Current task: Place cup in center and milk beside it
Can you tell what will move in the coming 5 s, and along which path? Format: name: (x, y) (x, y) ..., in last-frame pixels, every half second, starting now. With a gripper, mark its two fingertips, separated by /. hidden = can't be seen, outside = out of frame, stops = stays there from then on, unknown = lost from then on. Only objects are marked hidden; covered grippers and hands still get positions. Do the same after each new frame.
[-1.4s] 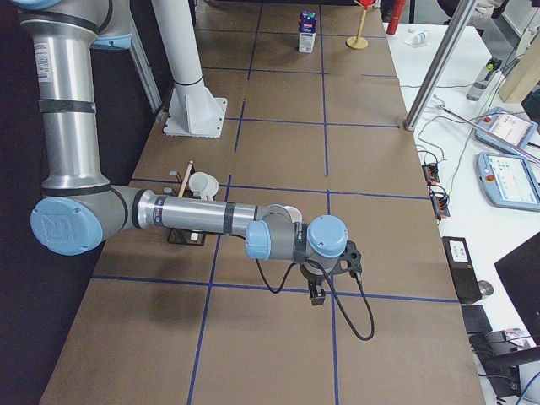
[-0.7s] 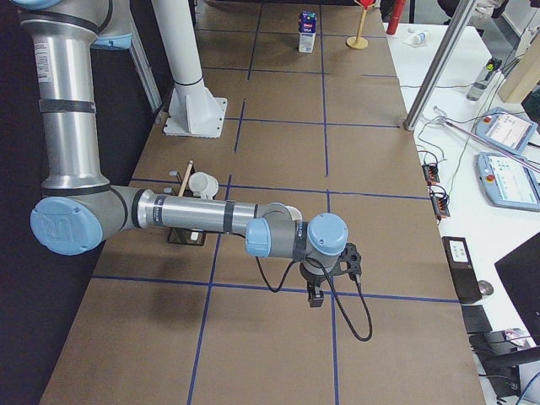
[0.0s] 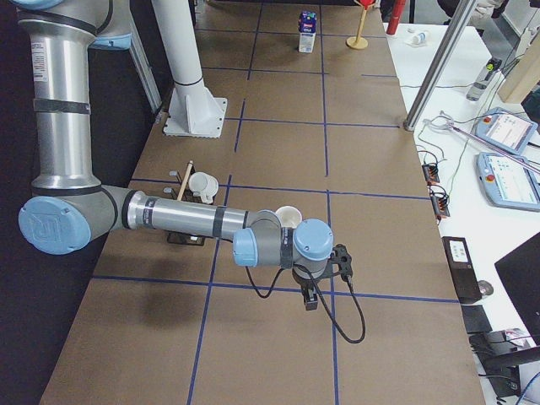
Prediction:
white cup with dark handle: (288, 223) (288, 223) (288, 223) (288, 223) (292, 190) (296, 155) (301, 136) (308, 123) (313, 114) (314, 120) hidden
robot's left gripper: outside outside outside outside/(308, 1) outside/(310, 1) outside/(310, 1) outside/(310, 2) outside/(310, 2) outside/(316, 1) (314, 12)/(313, 19) (311, 18)/(310, 26)
robot's right gripper: (302, 271)/(307, 301) (296, 241)/(300, 269) (290, 211)/(291, 235) (287, 218)/(288, 240) (290, 225)/(291, 238) (296, 180)/(296, 181) (300, 112)/(300, 113) (309, 109)/(309, 110) (312, 114)/(311, 117) (325, 101)/(320, 115) (330, 103)/(324, 121)

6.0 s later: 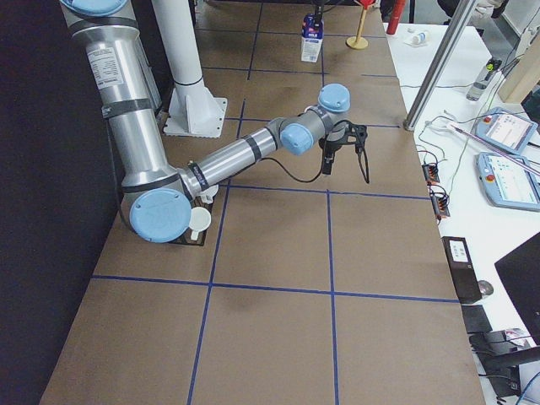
blue and white milk carton: (311, 39) (307, 56) (310, 83) (311, 96) stops
robot's left gripper: (316, 28)/(315, 32) (311, 72)/(311, 76) (315, 86)/(315, 91) (315, 84)/(315, 93) (318, 53)/(316, 62) (322, 22)/(318, 30) outside outside outside outside outside
robot's right gripper: (331, 151)/(327, 173) (321, 176)/(320, 200) (316, 178)/(314, 202) (316, 178)/(314, 202) (315, 178)/(314, 202) (316, 178)/(315, 202) (320, 205)/(321, 231) (306, 246)/(312, 276) (295, 257)/(300, 287) (293, 258)/(298, 288) (296, 254)/(302, 284)

